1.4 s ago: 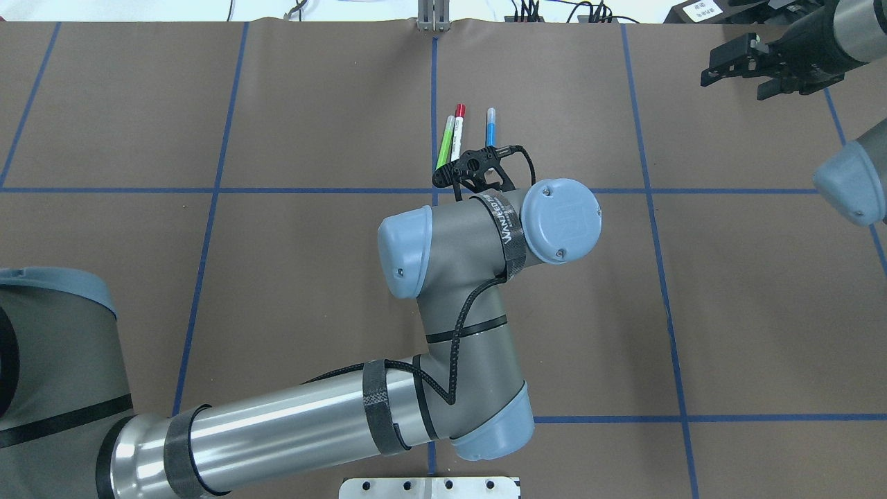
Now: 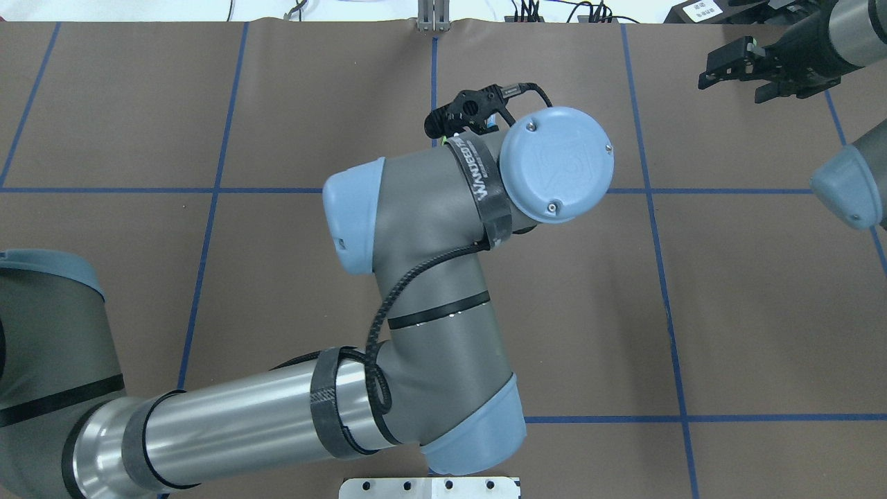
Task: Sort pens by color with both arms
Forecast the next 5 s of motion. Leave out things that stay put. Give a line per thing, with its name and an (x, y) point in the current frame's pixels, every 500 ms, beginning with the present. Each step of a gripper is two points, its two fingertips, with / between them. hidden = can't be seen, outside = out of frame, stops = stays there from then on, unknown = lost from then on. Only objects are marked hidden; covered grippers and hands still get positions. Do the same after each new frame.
robot's left gripper: (466, 207)/(476, 203) (427, 137)/(439, 133) (383, 83)/(394, 79) (381, 69)/(390, 66) (397, 80)/(405, 78) (402, 88)/(410, 86) (391, 88)/(429, 77) (342, 81)/(390, 67) (203, 86)/(254, 85) (28, 96)/(80, 106) outside
robot's right gripper: (702, 83)/(754, 96) (698, 87)/(751, 99) (699, 87)/(751, 99) (700, 86)/(753, 98) (699, 84)/(752, 96) (698, 83)/(751, 95) (697, 84)/(750, 95) (703, 83)/(756, 91) (753, 80)/(809, 82) (838, 98)/outside outside

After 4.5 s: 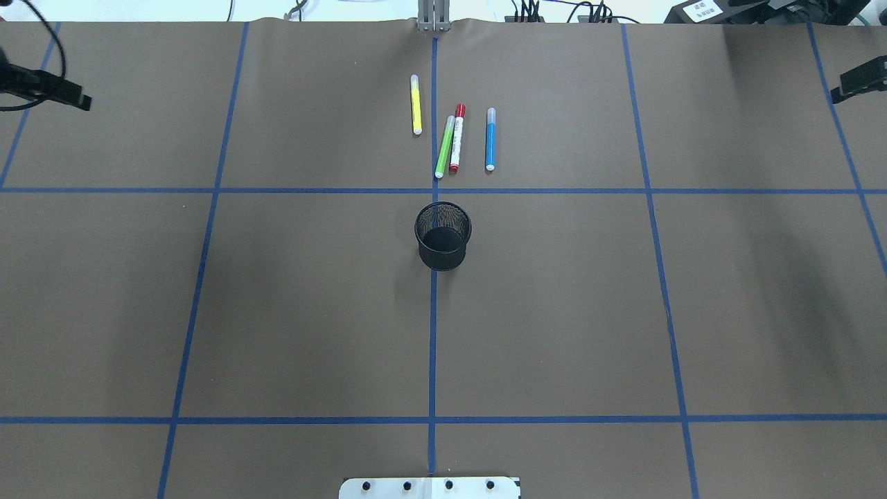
robot's left gripper: (25, 96)/(77, 107) outside outside outside outside outside outside outside outside outside outside
robot's right gripper: (840, 98)/outside outside outside (885, 133)/outside (883, 130)/outside (880, 122)/outside (879, 115)/outside outside outside outside outside

